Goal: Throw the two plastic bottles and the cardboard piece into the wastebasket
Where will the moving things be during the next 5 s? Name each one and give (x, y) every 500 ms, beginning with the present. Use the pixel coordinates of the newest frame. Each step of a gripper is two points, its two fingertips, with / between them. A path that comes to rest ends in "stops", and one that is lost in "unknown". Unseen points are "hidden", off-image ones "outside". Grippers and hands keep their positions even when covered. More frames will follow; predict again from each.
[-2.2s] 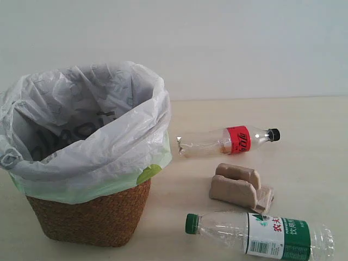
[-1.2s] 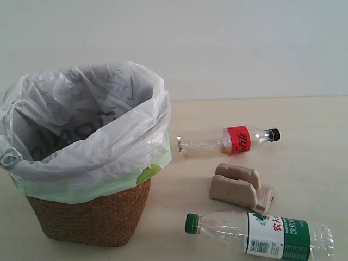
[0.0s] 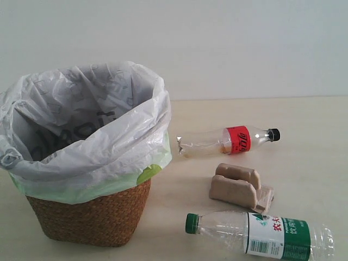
clear water bottle with green cap and label: (261, 236) (261, 236) (261, 236) (261, 236) (261, 236) (261, 236) (261, 236) (261, 215) (261, 161) (260, 107) (235, 67)
robot's right gripper: outside outside outside (302, 151)/(302, 151) (307, 211)/(312, 201) (290, 237)/(298, 203) (280, 246)/(284, 213) (279, 260)/(283, 228) outside (240, 143)/(268, 123) (259, 40)/(298, 28)

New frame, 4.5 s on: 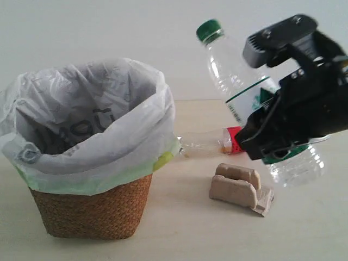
clear water bottle with green cap and label: (260, 107) (235, 67) (210, 27) (222, 17) (343, 22) (292, 25) (252, 29) (252, 31) (252, 33) hidden (76, 130)
robot's right gripper: (240, 143)/(268, 123) (259, 40)/(298, 28) (173, 0)/(207, 3) outside outside (156, 9)/(188, 11) (241, 30)/(275, 19) (258, 50)/(292, 38) (199, 17)/(229, 16) outside (171, 3)/(203, 17)

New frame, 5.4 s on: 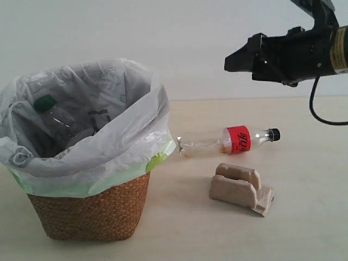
robot's right gripper: (225, 64)/(249, 73) (229, 114)/(248, 113) (226, 134)/(241, 132) (226, 151)/(241, 145) (237, 154)/(254, 149) (231, 157)/(247, 152) (228, 158)/(244, 153) (218, 151)/(234, 149) (220, 127)/(236, 124) (240, 127)/(268, 114) (245, 165)/(268, 148)

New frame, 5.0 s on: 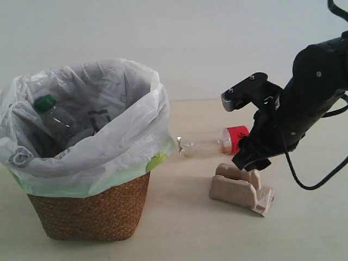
brown molded cardboard piece: (241, 189) (241, 189) (240, 190) (242, 154) (196, 91) (117, 24) (233, 24) (291, 32) (217, 26) hidden hidden
robot's right gripper: (245, 165)/(268, 148) (230, 178)/(247, 158) (228, 199)/(243, 178) (228, 166)/(238, 157) (280, 77)/(299, 72) outside (231, 17)/(252, 12) (338, 32)/outside outside (217, 23)/(256, 22) (286, 81)/(322, 65)

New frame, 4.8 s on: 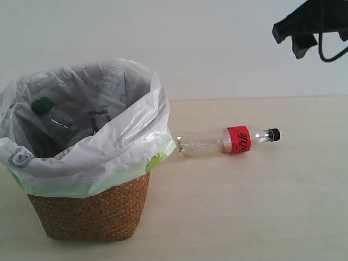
clear cola bottle with red label: (227, 141) (227, 141) (227, 141) (226, 141) (225, 141) (224, 141) (217, 119) (208, 94) (225, 70) (214, 34) (259, 22)
robot's right gripper: (298, 54)/(338, 38) (264, 127)/(292, 111) (228, 131)/(244, 113) (211, 141)/(220, 118) (236, 148)/(242, 123) (233, 161)/(238, 137) (221, 150)/(233, 133) (194, 102)/(214, 91) (205, 107)/(229, 99) (217, 41)/(247, 38) outside

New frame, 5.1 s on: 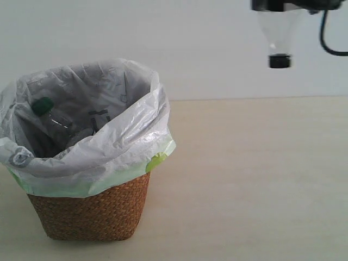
clear cola bottle with red label: (279, 22) (233, 27) (112, 61) (99, 119) (100, 119) (103, 115) stops
robot's right gripper: outside (196, 10)/(227, 10) outside (267, 54)/(301, 52) (271, 105)/(276, 104) (240, 123)/(240, 123) (261, 142)/(261, 142) (268, 143)/(268, 143) outside outside outside

